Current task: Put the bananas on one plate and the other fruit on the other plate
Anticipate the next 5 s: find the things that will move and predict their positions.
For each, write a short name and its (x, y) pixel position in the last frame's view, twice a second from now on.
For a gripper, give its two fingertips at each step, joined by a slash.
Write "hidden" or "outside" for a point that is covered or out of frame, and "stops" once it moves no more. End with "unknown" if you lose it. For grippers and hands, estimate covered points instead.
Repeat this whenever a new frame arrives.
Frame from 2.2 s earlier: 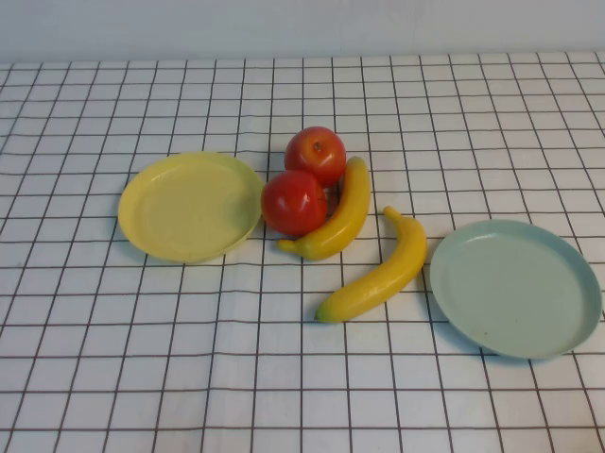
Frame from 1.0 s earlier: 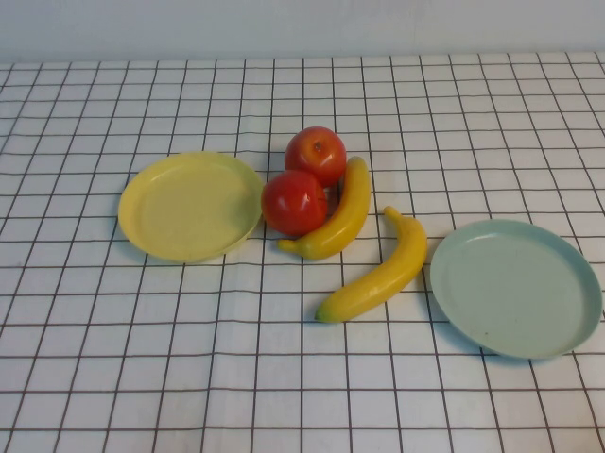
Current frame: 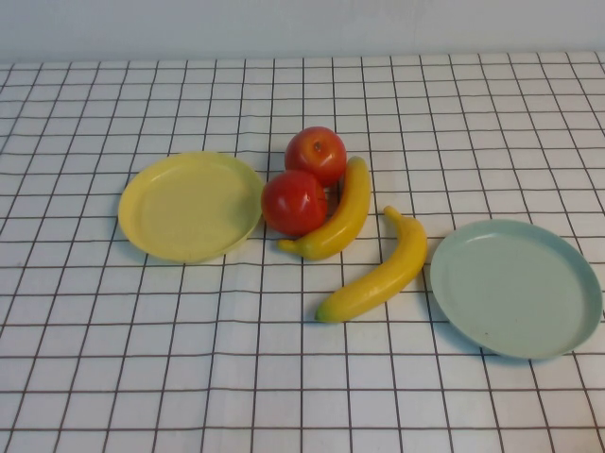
red apple: (294, 202) (294, 202) (294, 202) (294, 202) (294, 202) (294, 202) (295, 202) (298, 202) (275, 161) (203, 155) (166, 176)
robot's left gripper: outside outside outside/(58, 265) (99, 193)/(163, 232) (156, 159)/(217, 186) (228, 168)/(284, 172) (261, 185)/(315, 185) (266, 194)/(319, 193) (261, 177)/(308, 180) (138, 139)/(190, 140) (146, 169)/(195, 172)

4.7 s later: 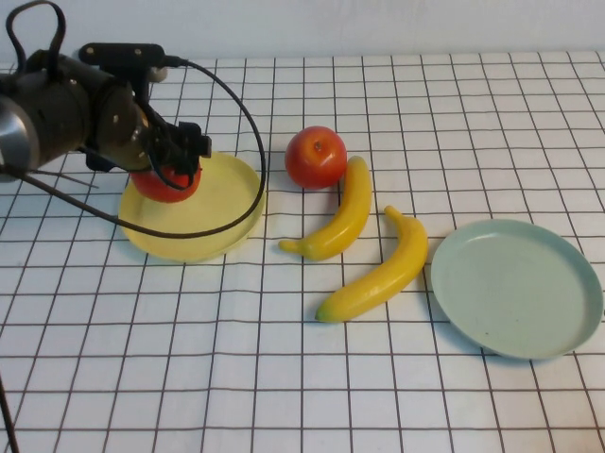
red apple: (165, 170) (166, 180) (167, 189) (169, 192) (170, 192) (170, 192) (170, 192) (170, 192) (171, 193) (171, 193) (151, 181)
red apple: (316, 157) (316, 157) (316, 157) (316, 157) (316, 157) (317, 157) (317, 157) (301, 153) (281, 149) (261, 144) (211, 208)
robot's left gripper: (137, 157)/(187, 159) (147, 169)/(195, 173) (140, 169)/(195, 176) (168, 86)/(228, 86) (270, 103)/(323, 101) (310, 130)/(360, 137) (310, 130)/(358, 145) (302, 133)/(348, 154) (301, 138)/(338, 152) (270, 111)/(310, 131) (199, 178)/(238, 197)

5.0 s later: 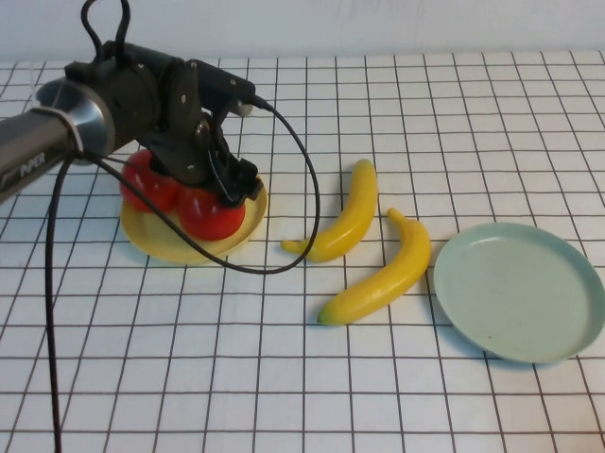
red apple: (151, 181) (189, 159) (162, 170) (147, 188) (162, 169) (170, 164) stops
robot's left gripper: (199, 178)/(238, 197) (208, 157)/(255, 179) (170, 79)/(228, 107) (92, 140)/(97, 141) (40, 250)/(40, 250) outside outside stops

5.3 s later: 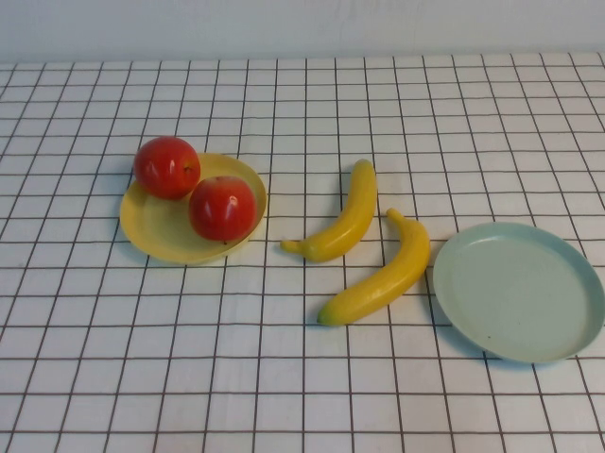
longer yellow banana: (389, 277) (389, 277) (389, 277) (389, 277) (389, 277) (389, 277) (384, 266) (399, 242) (508, 241) (571, 274) (552, 279)
robot's right gripper: outside outside outside (472, 161)/(472, 161) (412, 217)/(412, 216) (410, 232)/(455, 223) (391, 238)/(422, 233) (383, 181)/(407, 176) (519, 184)/(546, 171) (561, 230)/(586, 220) (520, 238)/(546, 228)

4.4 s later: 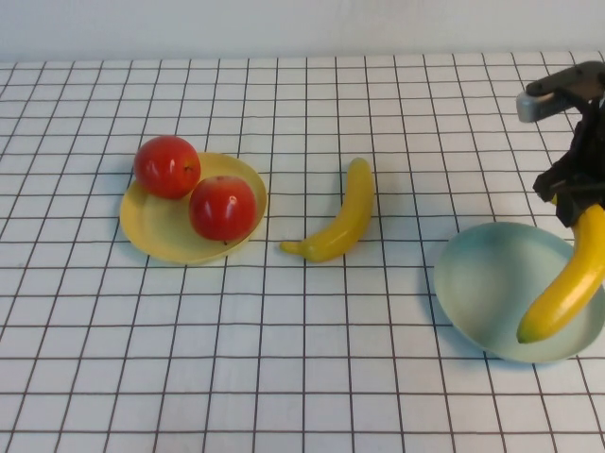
shorter yellow banana: (343, 221) (343, 221) (343, 221) (343, 221) (343, 221) (348, 207) (408, 222) (483, 246) (545, 267) (558, 278) (565, 286)
longer yellow banana: (575, 273) (555, 278) (536, 283) (521, 287) stops
robot's right gripper: (567, 215)/(593, 205) (533, 238)/(556, 229) (528, 212)/(557, 203) (387, 215)/(406, 204) (328, 213)/(373, 206) (327, 212)/(370, 208) (344, 217)/(370, 214) (384, 170)/(413, 161) (553, 280)/(589, 276) (560, 282)/(595, 282) (555, 292)/(602, 292)

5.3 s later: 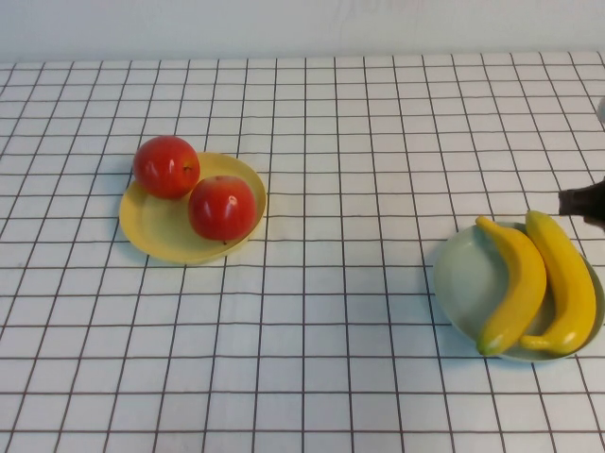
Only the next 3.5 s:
robot's right gripper: (590, 211)/(600, 211) outside outside outside outside outside outside outside

